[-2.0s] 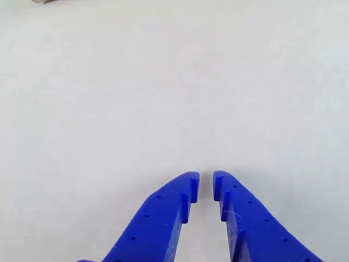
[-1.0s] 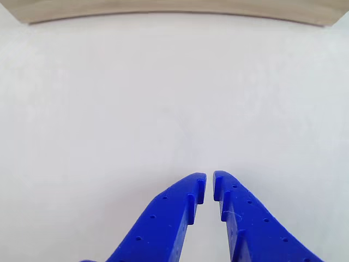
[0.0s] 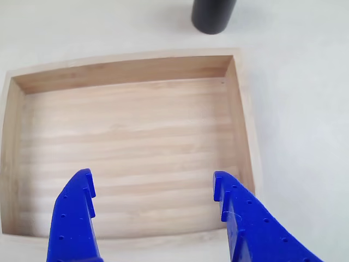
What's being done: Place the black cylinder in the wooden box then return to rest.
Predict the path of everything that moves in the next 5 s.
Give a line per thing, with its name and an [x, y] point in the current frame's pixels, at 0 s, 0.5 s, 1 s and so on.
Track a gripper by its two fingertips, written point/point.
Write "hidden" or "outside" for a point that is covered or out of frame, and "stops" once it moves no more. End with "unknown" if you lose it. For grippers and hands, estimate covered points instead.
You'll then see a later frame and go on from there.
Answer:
black cylinder: [214, 5] [179, 49] [174, 103] [166, 132] [149, 135] [146, 148] [142, 173] [155, 187] [167, 201] [170, 204] [170, 204]
blue gripper: [86, 170]/[218, 172] [84, 171]/[218, 173] [81, 171]/[218, 173] [79, 172]/[218, 173] [76, 172]/[218, 173] [76, 172]/[218, 173] [76, 172]/[218, 173] [95, 170]/[218, 173] [114, 169]/[218, 173] [118, 169]/[218, 173] [118, 169]/[218, 173]

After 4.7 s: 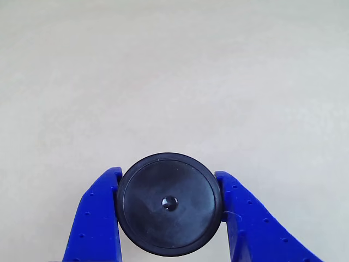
black cylinder: [170, 204] [170, 204] [170, 204] [170, 204] [170, 204] [170, 204] [170, 204] [170, 204] [158, 205] [145, 207] [161, 191]
blue gripper: [118, 169]/[218, 173] [118, 169]/[218, 173] [118, 169]/[218, 173] [118, 169]/[218, 173] [118, 169]/[218, 173] [118, 169]/[218, 172] [118, 169]/[218, 172] [118, 169]/[218, 172] [99, 170]/[218, 172] [74, 172]/[218, 172] [78, 171]/[218, 172]

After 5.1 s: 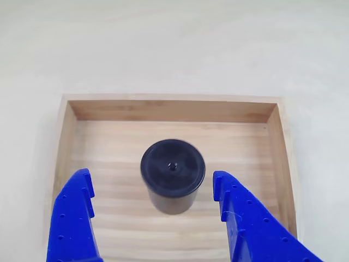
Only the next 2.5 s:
black cylinder: [173, 175] [202, 90] [172, 22] hidden hidden hidden
blue gripper: [85, 170]/[218, 172] [134, 168]/[218, 172] [201, 175]/[218, 172] stops

